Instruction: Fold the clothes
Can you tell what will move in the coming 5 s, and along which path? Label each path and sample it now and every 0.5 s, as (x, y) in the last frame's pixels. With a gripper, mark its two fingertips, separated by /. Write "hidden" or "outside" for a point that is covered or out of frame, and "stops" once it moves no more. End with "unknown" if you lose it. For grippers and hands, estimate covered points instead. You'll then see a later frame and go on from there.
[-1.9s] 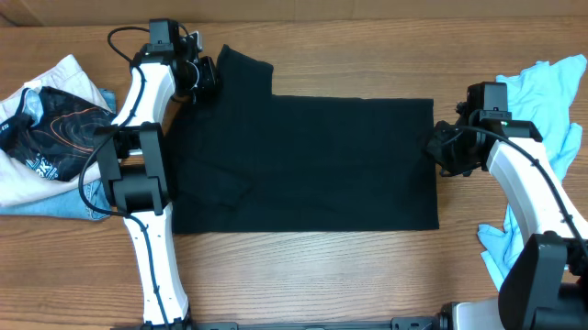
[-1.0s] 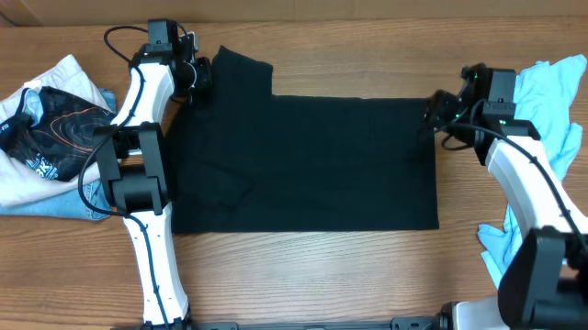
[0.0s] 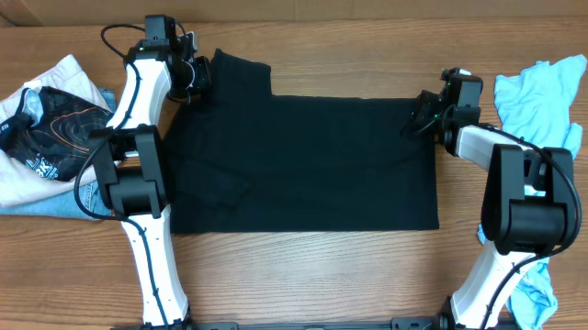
black t-shirt: (296, 159) (296, 159) (296, 159) (295, 161) (294, 170) (293, 181) (291, 189) (288, 195) stops
robot's left gripper: (210, 83)/(210, 83) (210, 84)/(210, 84) (210, 85)/(210, 85) (192, 76)/(192, 76) (182, 121)/(182, 121) (175, 150)/(175, 150) (176, 198)/(176, 198) (172, 218)/(172, 218) (163, 237)/(186, 231) (162, 215)/(185, 208) (183, 200)/(204, 194)
robot's right gripper: (420, 100)/(440, 106) (427, 101)/(435, 103) (431, 103)/(431, 103) (444, 101)/(444, 101) (448, 136)/(448, 136) (446, 161)/(446, 161) (446, 164)/(446, 164) (446, 170)/(446, 170) (442, 176)/(450, 179) (437, 176)/(456, 183) (423, 182)/(449, 192)

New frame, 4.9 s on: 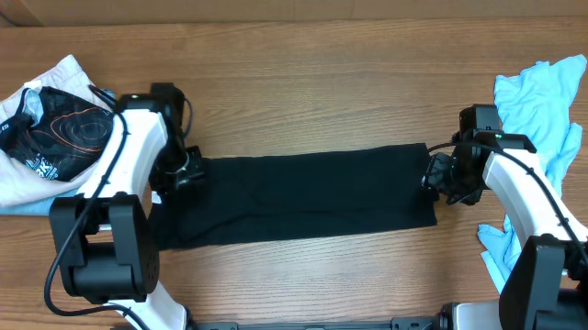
black t-shirt: (288, 196) (288, 196) (288, 196) (288, 196) (288, 195) (327, 182) (301, 188) (298, 188) stops
robot's left gripper: (178, 196)/(199, 189) (185, 229)/(208, 222) (185, 228)/(209, 220) (185, 227)/(209, 220) (185, 213)/(208, 206) (181, 202)/(207, 194) stops
robot's right gripper: (426, 183)/(451, 193) (417, 184)/(444, 195) (410, 185)/(438, 197) (408, 184)/(415, 187) (412, 184)/(413, 184) (449, 155)/(450, 155) (388, 159)/(388, 160) (352, 176)/(353, 175) (332, 172)/(344, 170) (336, 181)/(351, 178) (340, 188)/(356, 186)

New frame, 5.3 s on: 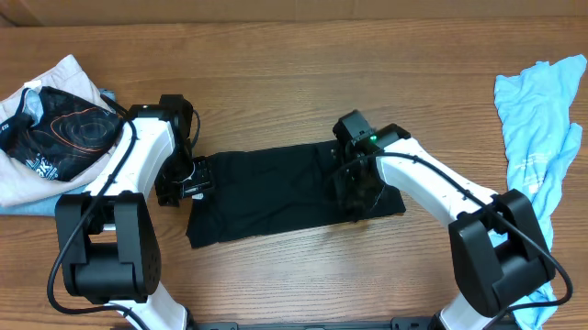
black t-shirt: (294, 189) (294, 189) (294, 189) (294, 189) (294, 189) (294, 189) (294, 189) (267, 185) (233, 180) (249, 176) (272, 175)
robot's left gripper: (179, 206)/(208, 198) (180, 207)/(207, 199) (167, 193)/(208, 181) (183, 201)/(224, 189) (193, 210)/(229, 199) (194, 202)/(228, 192) (207, 197)/(216, 194) (183, 201)/(183, 201) (154, 172)/(154, 172) (200, 145)/(200, 145) (251, 137)/(252, 137)
robot's right gripper: (340, 205)/(355, 202) (326, 220)/(339, 216) (332, 182)/(352, 176) (335, 182)/(357, 176) (335, 181)/(357, 176) (337, 185)/(359, 180) (337, 185)/(360, 181) (337, 186)/(360, 181) (339, 175)/(367, 170) (362, 167)/(389, 165) (357, 180)/(383, 178)

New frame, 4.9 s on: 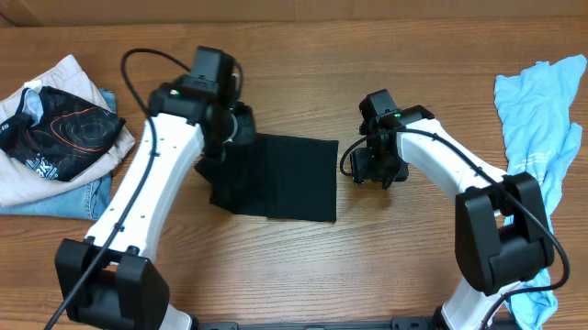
black t-shirt: (270, 175) (281, 176) (288, 179) (289, 179) (290, 178) (290, 177) (290, 175) (290, 175) (281, 184) (271, 196) (271, 196)
robot's left gripper: (243, 138)/(244, 138) (265, 137)/(266, 137) (293, 141)/(294, 141) (298, 144)/(300, 144) (304, 148)/(319, 146) (291, 149)/(316, 146) (245, 120)/(269, 119) (246, 123)/(268, 127) (215, 168)/(236, 171) (199, 200)/(220, 200) (203, 146)/(237, 144)
robot's right gripper: (358, 179)/(384, 178) (347, 186)/(372, 183) (344, 187)/(368, 183) (344, 187)/(368, 183) (344, 187)/(368, 183) (344, 188)/(369, 184) (347, 173)/(374, 169) (337, 182)/(363, 177) (334, 200)/(358, 194) (343, 186)/(368, 179) (332, 183)/(358, 177)

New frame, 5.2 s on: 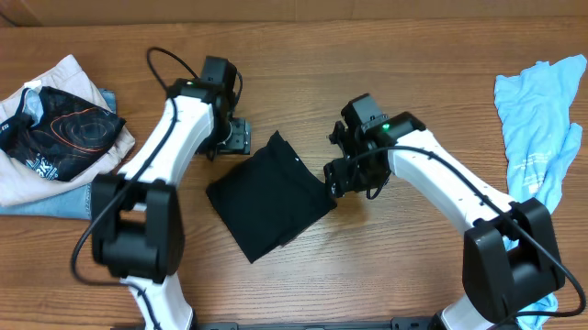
black t-shirt: (271, 196) (271, 200) (271, 207) (274, 207) (274, 208) (271, 204) (268, 200) (234, 182) (172, 155) (107, 125) (81, 116)
robot's left gripper: (211, 152)/(243, 151) (214, 183)/(238, 184) (212, 195)/(234, 194) (213, 156)/(252, 152) (233, 165)/(267, 168) (255, 184)/(278, 190) (265, 178)/(266, 178) (227, 158)/(229, 158) (158, 118)/(160, 118) (93, 104)/(95, 103) (43, 102)/(45, 101)
robot's right gripper: (329, 193)/(354, 186) (318, 205)/(343, 197) (324, 187)/(350, 177) (327, 185)/(352, 175) (327, 186)/(353, 176) (327, 186)/(353, 176) (328, 187)/(354, 176) (356, 175)/(387, 169) (367, 153)/(403, 148) stops

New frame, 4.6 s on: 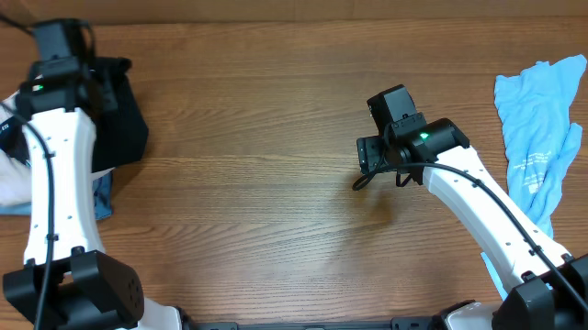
black t-shirt: (93, 116) (78, 115) (65, 116) (62, 123) stops
robot's left gripper: (79, 100)/(82, 99) (33, 100)/(36, 99) (34, 104)/(36, 103) outside/(34, 99) outside/(41, 75) (134, 69)/(183, 66) (166, 109)/(213, 110) (164, 160)/(212, 156) (132, 182)/(193, 186) (120, 227)/(184, 230) (128, 249)/(189, 252)
robot's right gripper: (369, 157)/(405, 152) (369, 157)/(405, 152) (368, 157)/(404, 152) (369, 158)/(405, 153) (367, 158)/(406, 153) (351, 137)/(396, 132) (355, 122)/(400, 119) (370, 135)/(419, 133) (414, 160)/(466, 164) (418, 195)/(468, 202) (417, 196)/(468, 203)

